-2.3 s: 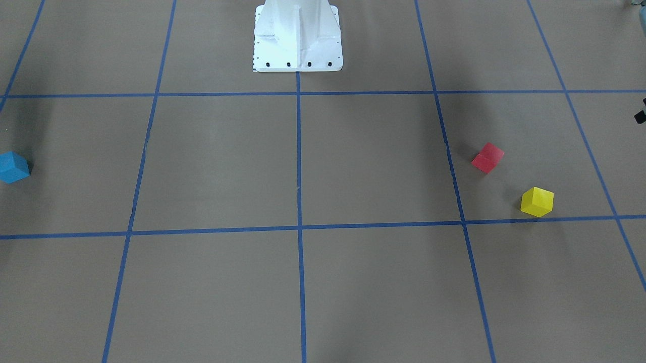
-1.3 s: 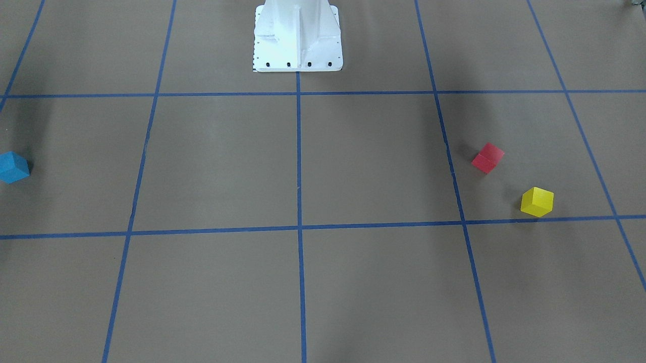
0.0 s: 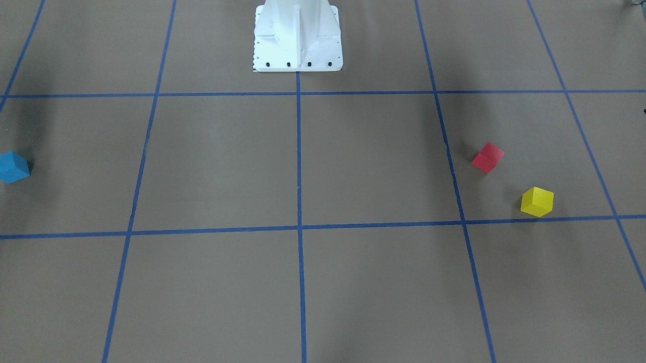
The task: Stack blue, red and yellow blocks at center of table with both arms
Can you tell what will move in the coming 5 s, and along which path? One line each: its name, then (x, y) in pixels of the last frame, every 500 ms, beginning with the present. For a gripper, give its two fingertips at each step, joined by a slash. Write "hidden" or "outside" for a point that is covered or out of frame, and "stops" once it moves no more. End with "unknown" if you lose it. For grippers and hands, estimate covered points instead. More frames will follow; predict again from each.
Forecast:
blue block: (13, 167) (13, 167) (13, 167) (13, 167) (13, 167) (13, 167) (19, 172) (26, 177) (86, 179) (205, 178) (268, 178)
robot's right gripper: outside (6, 157)/outside (17, 158)/outside (19, 156)/outside (20, 156)/outside (30, 157)/outside (28, 158)/outside (28, 165)/(7, 175) (82, 185)/(60, 192) (217, 176)/(197, 180) (293, 173)/(273, 174)

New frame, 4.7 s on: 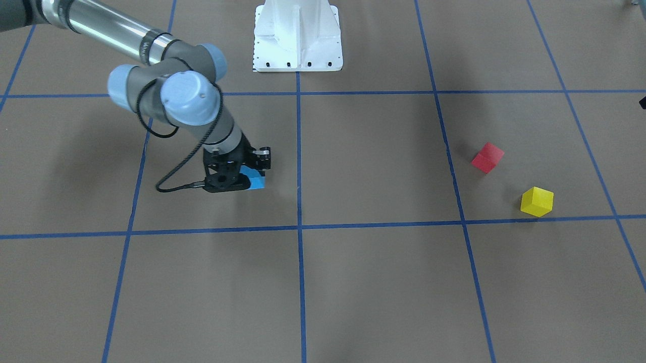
blue block: (252, 177) (278, 178) (294, 179) (295, 179) (296, 180) stops
robot's left gripper: outside/(644, 105) outside/(644, 105) outside/(643, 105) outside/(643, 105) outside/(643, 105) outside/(643, 105) outside/(643, 105) outside/(644, 105) outside/(644, 105) outside/(643, 105) (634, 119)/(601, 122)
robot's right gripper: (259, 174)/(239, 176) (301, 173)/(281, 174) (305, 177)/(285, 178) (307, 178)/(287, 179) (307, 179)/(287, 180) (307, 179)/(287, 181) (307, 180)/(287, 182) (309, 181)/(290, 183) (310, 182)/(287, 183) (316, 179)/(284, 181) (283, 171)/(246, 174)

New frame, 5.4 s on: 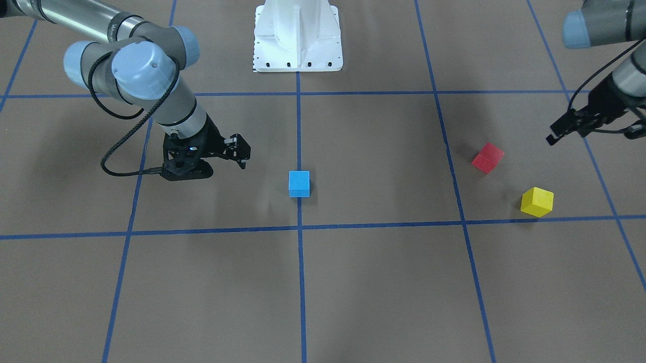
red block: (488, 158) (488, 158) (488, 158) (488, 158) (488, 158) (488, 158) (477, 156) (448, 148) (394, 143) (334, 151) (311, 168)
robot's left gripper: (579, 135)/(550, 142) (518, 144)/(493, 158) (495, 144)/(472, 160) (500, 139)/(477, 155) (500, 142)/(477, 158) (500, 145)/(478, 162) (492, 150)/(479, 160) (472, 142)/(458, 150) (398, 128)/(378, 133) (337, 150)/(316, 150) (321, 166)/(300, 166)
robot's right gripper: (242, 166)/(205, 169) (217, 165)/(180, 168) (212, 166)/(175, 168) (211, 166)/(175, 168) (211, 166)/(174, 168) (209, 167)/(172, 169) (207, 167)/(171, 169) (202, 166)/(165, 168) (152, 163)/(113, 167) (91, 162)/(50, 168) (78, 161)/(36, 166)

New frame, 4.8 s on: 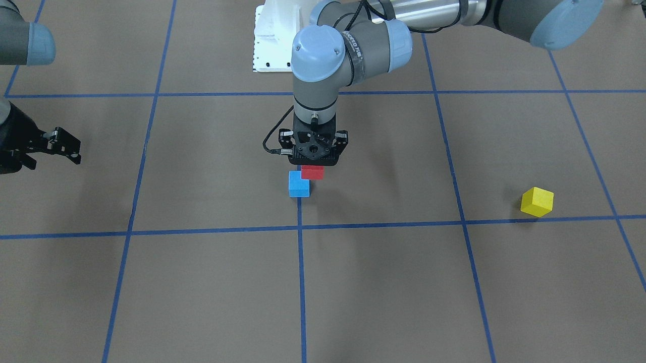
red block: (313, 166) (307, 170) (301, 173) (299, 173) stops
robot's left gripper: (324, 164)/(302, 163) (315, 170)/(294, 169) (312, 172)/(291, 172) (310, 172)/(289, 172) (310, 172)/(288, 171) (310, 172)/(288, 172) (310, 173)/(288, 172) (310, 173)/(289, 173) (311, 173)/(290, 173) (310, 174)/(288, 174) (307, 177)/(286, 177)

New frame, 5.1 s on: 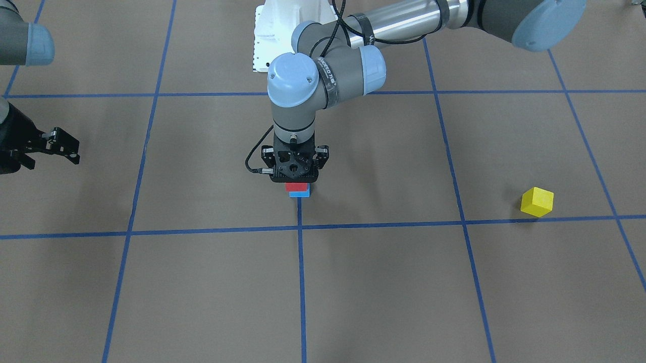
robot's left gripper: (307, 177)/(286, 177) (308, 176)/(287, 176) (312, 175)/(291, 175) (312, 174)/(291, 174) (311, 174)/(290, 174) (311, 174)/(290, 174) (311, 174)/(289, 174) (310, 174)/(288, 174) (317, 171)/(280, 171) (338, 160)/(299, 158) (463, 163)/(421, 155)

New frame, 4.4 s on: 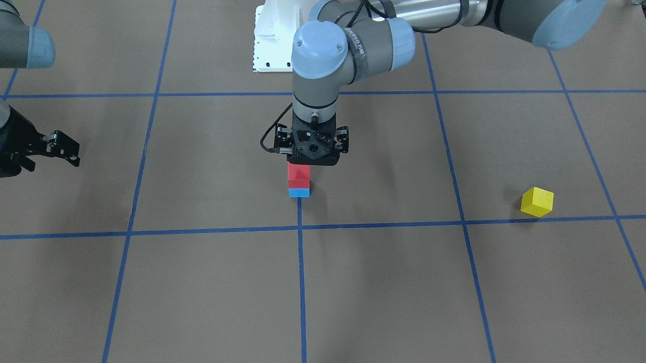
yellow block: (537, 202) (537, 202) (537, 202) (537, 202) (537, 202) (537, 202) (537, 201) (537, 200) (488, 183) (423, 160) (358, 153)
robot's left gripper: (330, 163)/(291, 161) (443, 160)/(401, 152) (564, 193)/(520, 178) (576, 203)/(538, 187) (576, 202)/(538, 193) (561, 209)/(525, 199) (553, 207)/(519, 197) (547, 204)/(525, 198) (527, 193)/(506, 188) (441, 163)/(419, 161) (359, 148)/(337, 148)
robot's right gripper: (78, 164)/(36, 168) (78, 164)/(36, 169) (79, 164)/(37, 169) (79, 164)/(38, 169) (79, 165)/(38, 169) (80, 164)/(38, 169) (80, 164)/(39, 169) (80, 164)/(39, 169) (81, 163)/(39, 168) (76, 167)/(34, 171) (77, 176)/(35, 181)

